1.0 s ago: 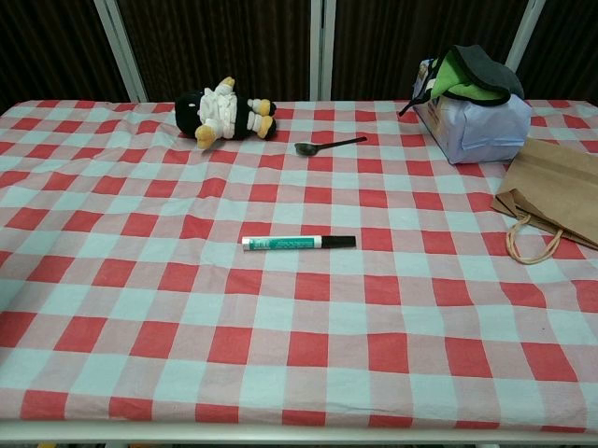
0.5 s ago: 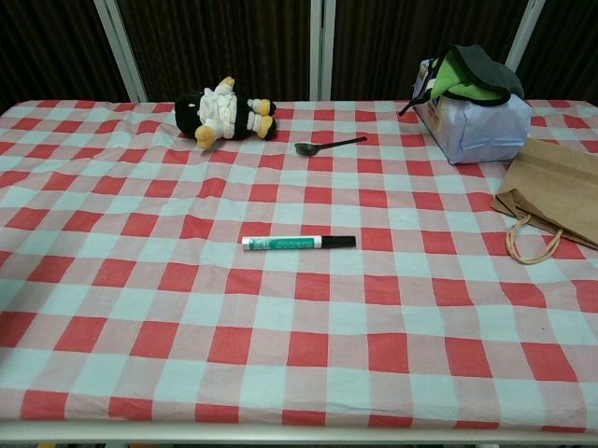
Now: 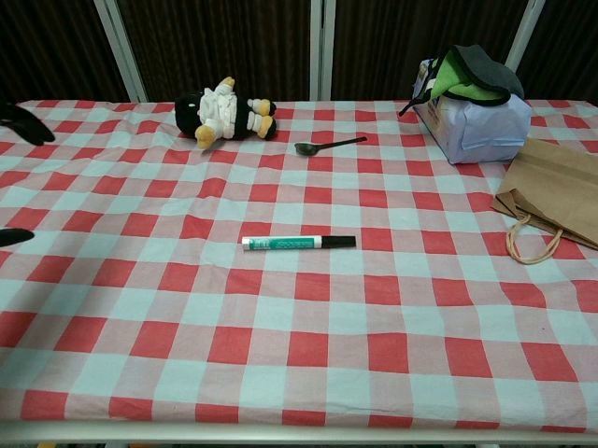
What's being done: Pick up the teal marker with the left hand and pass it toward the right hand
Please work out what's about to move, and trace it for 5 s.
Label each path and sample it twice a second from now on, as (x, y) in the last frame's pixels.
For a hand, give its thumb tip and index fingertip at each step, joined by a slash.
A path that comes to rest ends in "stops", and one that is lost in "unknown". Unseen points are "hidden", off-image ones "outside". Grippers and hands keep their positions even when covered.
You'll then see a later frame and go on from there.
teal marker: (289, 243) (289, 243) (289, 243) (289, 243) (289, 243) (289, 243) (288, 245) (298, 226) (347, 206) (370, 201) (373, 196)
black marker cap: (338, 242) (338, 242) (338, 242) (338, 242) (338, 242) (338, 242) (337, 243) (349, 220) (403, 200) (428, 194) (432, 189)
left robot hand: (33, 234)/(53, 139) (189, 205)/(215, 125) (266, 237)/(279, 188) (272, 255)/(283, 218) (267, 259)/(276, 229) (268, 257)/(273, 233) (268, 255)/(270, 238) (281, 238)/(281, 220) (328, 219)/(328, 200) (352, 215)/(351, 194) (355, 209)/(354, 189)
right robot hand: outside outside outside outside outside outside outside outside (571, 205)/(537, 130) (467, 194)/(442, 151) (436, 203)/(416, 169)

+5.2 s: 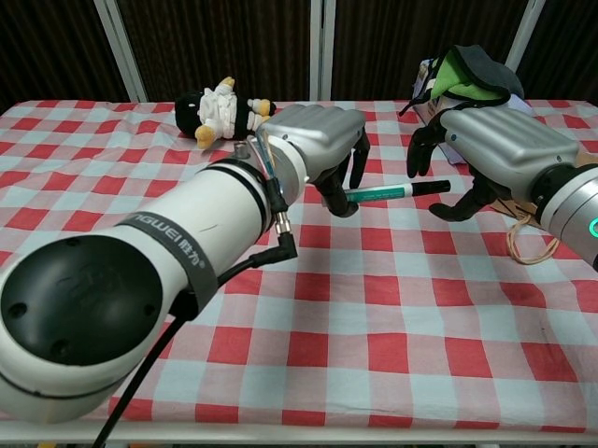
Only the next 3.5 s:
teal marker: (373, 194) (373, 197) (372, 195) (356, 184) (319, 200) (288, 221) (280, 234) (280, 234)
black marker cap: (431, 188) (432, 192) (430, 188) (439, 174) (445, 186) (443, 214) (436, 244) (438, 249)
left robot hand: (354, 207)/(353, 188) (354, 210)/(353, 190) (354, 209)/(352, 189) (334, 199)/(332, 179) (296, 212)/(296, 193) (266, 227)/(270, 203) (250, 215)/(259, 181) (240, 190)/(249, 152)
right robot hand: (431, 208)/(412, 176) (428, 201)/(416, 184) (426, 196)/(415, 181) (437, 182)/(442, 170) (443, 194)/(453, 183) (443, 219)/(442, 198) (452, 231)/(431, 184) (469, 217)/(446, 158)

